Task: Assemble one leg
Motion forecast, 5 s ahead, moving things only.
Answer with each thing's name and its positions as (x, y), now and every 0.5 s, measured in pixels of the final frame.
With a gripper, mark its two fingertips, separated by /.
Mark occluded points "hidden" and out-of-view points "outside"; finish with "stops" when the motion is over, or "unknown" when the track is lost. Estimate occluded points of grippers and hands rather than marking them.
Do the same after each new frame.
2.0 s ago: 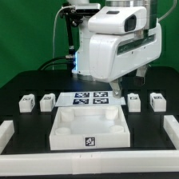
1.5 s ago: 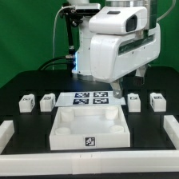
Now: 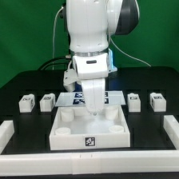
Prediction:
white square tabletop: (90, 128) (92, 129) (92, 129) (114, 134) (131, 137) (135, 137) stops
gripper: (94, 114)/(92, 106) (93, 111)/(93, 110) (93, 111)/(93, 110) (113, 114)/(113, 113) (132, 119)/(132, 118) (133, 120)/(132, 117) (134, 125)/(130, 113) (133, 126)/(129, 112) (139, 108)/(141, 96) (145, 100)/(161, 91) (150, 96)/(175, 92)

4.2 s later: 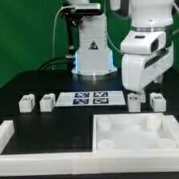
white table leg with tags: (158, 102) (158, 102) (158, 102) (158, 102) (158, 102) (158, 102) (158, 102) (159, 102) (159, 101) (157, 85) (156, 75)
gripper: (144, 101)/(153, 91) (144, 99)/(164, 92) (151, 96)/(175, 92) (149, 93)/(173, 91) (149, 95)/(173, 93) (148, 98)/(171, 97) (149, 102)/(173, 101) (156, 102)/(166, 101) (156, 102)/(166, 101) (151, 84)/(162, 82) (150, 73)/(162, 71)

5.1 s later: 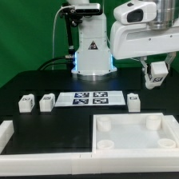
white table leg with tags: (156, 75) (157, 78) (157, 80) (161, 91) (167, 116) (169, 120) (167, 121) (166, 123) stops
gripper: (150, 73)/(162, 71) (150, 70)/(164, 68) (149, 72)/(163, 71) (154, 85)/(169, 83) (158, 108)/(173, 106) (160, 111)/(175, 109) (158, 117)/(173, 115) (151, 119)/outside (149, 119)/outside (151, 110)/outside (152, 111)/outside

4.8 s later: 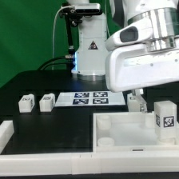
white table leg with tags: (166, 124) (165, 123) (165, 123) (166, 123) (166, 124) (167, 125) (167, 125) (167, 125) (167, 125) (168, 126) (168, 127)
gripper: (151, 111)/outside (151, 115)/outside (154, 117)/outside (156, 117)/(172, 115) (161, 116)/(175, 120) (164, 117)/(176, 122) (153, 118)/outside (151, 121)/outside (159, 119)/(176, 118) (160, 120)/(176, 123) (163, 119)/(170, 126)

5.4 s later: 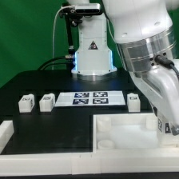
gripper: (160, 116)/(175, 130) (153, 119)/outside (152, 124)/outside (160, 123)/(177, 124) (161, 122)/(173, 127) (160, 123)/(171, 128) (152, 121)/outside (153, 125)/outside (158, 123)/outside (159, 122)/(176, 124) (163, 120)/(171, 127)

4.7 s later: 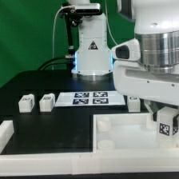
gripper: (160, 121)/(175, 125) (165, 120)/(170, 128) (169, 119)/(168, 128) (174, 110)/(177, 126) (171, 107)/outside (159, 109)/outside (152, 115)/outside (146, 122)/outside (156, 122)/(173, 122) (158, 121)/(172, 125) (162, 119)/(168, 126)

